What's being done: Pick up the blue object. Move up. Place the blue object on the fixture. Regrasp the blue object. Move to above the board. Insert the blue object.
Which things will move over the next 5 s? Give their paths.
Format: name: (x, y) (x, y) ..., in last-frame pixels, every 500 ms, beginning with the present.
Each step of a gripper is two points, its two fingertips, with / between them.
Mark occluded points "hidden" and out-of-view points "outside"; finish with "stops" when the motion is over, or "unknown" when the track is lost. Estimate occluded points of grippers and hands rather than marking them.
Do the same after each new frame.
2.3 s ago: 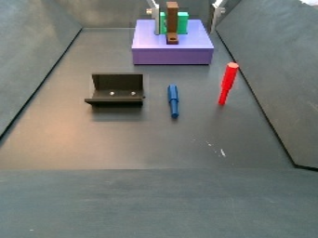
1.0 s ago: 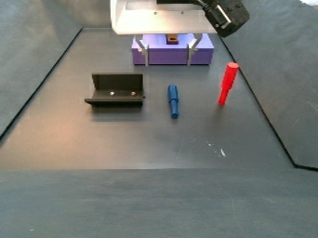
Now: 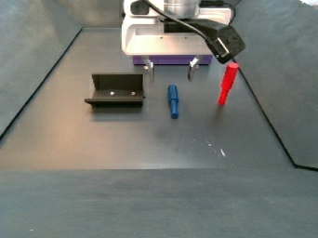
blue peg: (173, 100) (173, 100) (173, 100) (173, 100) (173, 100) (172, 100) (169, 101) (169, 88) (163, 77) (148, 73) (131, 66)
gripper: (152, 79)/(186, 79) (155, 87)/(188, 87) (156, 89)/(189, 89) (155, 89)/(187, 90) (165, 89)/(179, 89) (163, 87)/(177, 87) (160, 90)/(175, 91) (159, 77)/(175, 78) (157, 66)/(173, 67) (140, 60)/(156, 62) (121, 52)/(138, 53)

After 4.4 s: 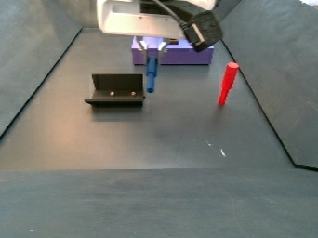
blue peg: (151, 74) (134, 67) (119, 61) (116, 66) (117, 74) stops
gripper: (142, 61)/(158, 63) (125, 54)/(142, 55) (109, 45)/(126, 46) (104, 49)/(121, 50) (107, 58)/(124, 59) (109, 62)/(125, 63) (96, 57)/(132, 60) (94, 48)/(130, 53) (92, 40)/(129, 45) (91, 35)/(129, 41) (94, 34)/(133, 42)

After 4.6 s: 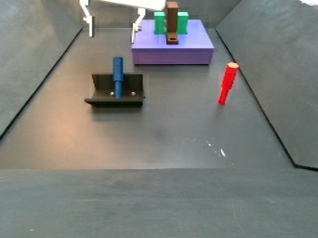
blue peg: (118, 77) (118, 77) (118, 77) (118, 77) (118, 77) (118, 77) (117, 76) (116, 75) (115, 71) (108, 37) hidden
gripper: (92, 35)/(130, 41) (95, 34)/(134, 43) (91, 53)/(128, 60) (94, 58)/(130, 66) (97, 64)/(132, 72) (98, 64)/(132, 72) (108, 66)/(123, 69) (109, 64)/(124, 67) (110, 63)/(125, 66) (101, 22)/(119, 26) outside

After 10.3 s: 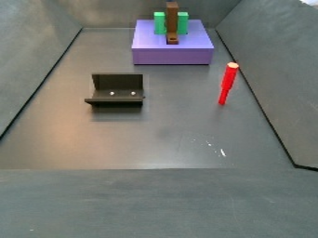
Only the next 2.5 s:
blue peg: (171, 6) (171, 7) (171, 7) (171, 10) (170, 14) (170, 15)
gripper: outside outside outside outside/(174, 0) (162, 5)/(173, 5) (161, 5)/(173, 5)

